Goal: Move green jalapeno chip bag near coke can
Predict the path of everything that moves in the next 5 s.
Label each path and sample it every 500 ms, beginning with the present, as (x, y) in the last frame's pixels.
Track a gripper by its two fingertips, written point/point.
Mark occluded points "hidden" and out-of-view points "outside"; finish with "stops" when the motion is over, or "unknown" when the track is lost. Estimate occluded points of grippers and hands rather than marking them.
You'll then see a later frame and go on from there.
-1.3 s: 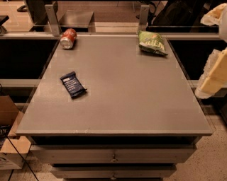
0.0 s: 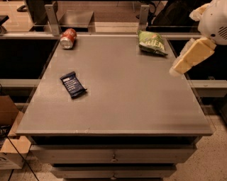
green jalapeno chip bag: (152, 43) (152, 43) (152, 43) (152, 43) (152, 43) (152, 43) (152, 43) (152, 43) (152, 43) (151, 43) (147, 41)
robot gripper: (173, 72)/(191, 16) (170, 70)/(193, 16) (156, 59)/(184, 12) (142, 50)/(171, 12) (133, 46)/(161, 16) (133, 47)/(160, 19) (133, 48)/(158, 23) (134, 46)/(158, 25) (135, 48)/(156, 30) (135, 50)/(154, 34) (137, 46)/(149, 35)

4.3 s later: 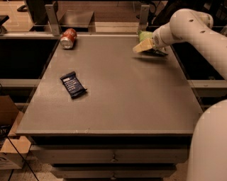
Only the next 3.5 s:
green jalapeno chip bag: (152, 43) (148, 41) (145, 39) (136, 34) (118, 30) (100, 31) (90, 36) (85, 39)
robot gripper: (135, 51)/(155, 34) (137, 48)/(151, 35) (139, 44)/(146, 36) (134, 39)/(137, 34) (118, 36)/(121, 30) (101, 37)/(105, 31) (90, 40)/(93, 34) (83, 43)/(87, 36)

